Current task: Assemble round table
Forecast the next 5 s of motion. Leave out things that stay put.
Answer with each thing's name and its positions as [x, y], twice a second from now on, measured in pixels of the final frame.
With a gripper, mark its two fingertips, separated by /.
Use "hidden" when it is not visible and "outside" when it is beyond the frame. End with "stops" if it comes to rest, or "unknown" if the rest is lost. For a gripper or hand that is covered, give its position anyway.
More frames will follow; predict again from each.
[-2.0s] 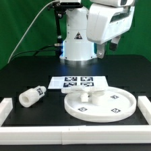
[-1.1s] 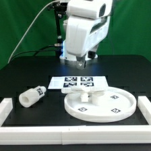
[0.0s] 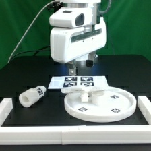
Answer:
white cross-shaped table base: [84, 91] [84, 91] [84, 91] [84, 91] [84, 90] [84, 85] [84, 81] [77, 71] [68, 81] [66, 85] [65, 84]
gripper: [75, 74]/[88, 67] [67, 78]/[83, 71] [59, 84]/[72, 77] [59, 89]/[70, 84] [65, 94]/[75, 90] [68, 94]/[72, 91] [67, 83]/[72, 81] [63, 70]/[70, 68] [56, 79]/[62, 76] [55, 83]/[61, 81] [50, 85]/[65, 80]

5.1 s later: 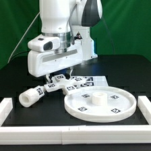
white round tabletop: [100, 104] [100, 104] [100, 104] [100, 104] [100, 104] [100, 104] [100, 104] [102, 109] [104, 112] [104, 113] [105, 113]
gripper: [51, 84]/[66, 79] [58, 69]/[75, 65] [84, 74]/[104, 71] [85, 81]/[106, 78] [87, 90]/[108, 86] [88, 103]/[109, 99] [92, 103]/[106, 100] [96, 108]/[109, 105] [97, 113]/[111, 110] [93, 113]/[113, 108] [81, 91]/[105, 88]

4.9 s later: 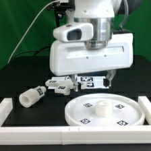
white cylindrical table leg: [32, 96] [32, 96] [32, 96] [32, 96] [32, 96] [32, 96] [32, 96] [32, 96] [32, 96] [30, 91] [38, 74]
gripper: [80, 90]/[104, 86] [70, 89]/[95, 86] [50, 77]/[76, 77] [28, 82]/[50, 84] [24, 85]/[43, 88] [16, 88]/[35, 90] [19, 89]/[38, 91] [17, 94]/[35, 96] [22, 98]/[36, 100] [21, 92]/[32, 92] [30, 75]/[44, 73]

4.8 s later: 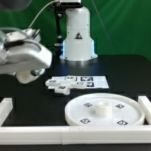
white cylindrical table leg: [30, 74] [50, 73] [74, 70] [93, 69] [102, 72] [106, 76] [107, 80] [109, 83] [108, 84] [104, 86] [106, 89]
gripper: [20, 78]/[33, 76] [51, 72]/[66, 71] [54, 71]/[70, 70] [85, 66]/[102, 66] [94, 66]/[111, 66] [94, 67]/[111, 67] [99, 73]/[116, 72] [100, 75]/[117, 75] [100, 76]/[117, 77] [96, 79]/[113, 79] [99, 83]/[115, 84]

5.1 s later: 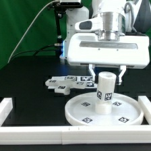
white cylindrical table leg: [106, 90] [107, 90] [107, 90] [107, 90] [106, 90] [104, 90] [103, 91] [103, 91] [105, 91] [103, 92] [103, 92]
gripper: [99, 83]/[115, 84] [99, 84]/[115, 84] [93, 84]/[120, 85] [96, 85]/[124, 84] [92, 83]/[119, 82] [97, 84]/[114, 84] [97, 83]/[112, 86] [103, 83]/[108, 87] [109, 83]/[109, 87] [101, 81]/[117, 87] [93, 83]/[120, 85]

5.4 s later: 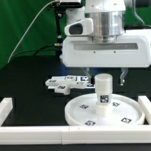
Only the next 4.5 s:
gripper: [95, 84]/[117, 84] [97, 83]/[113, 85] [100, 82]/[108, 87] [103, 82]/[106, 88] [96, 83]/[116, 87] [90, 85]/[117, 85] [96, 85]/[111, 86] [98, 83]/[106, 87] [103, 83]/[103, 88] [101, 82]/[116, 88]

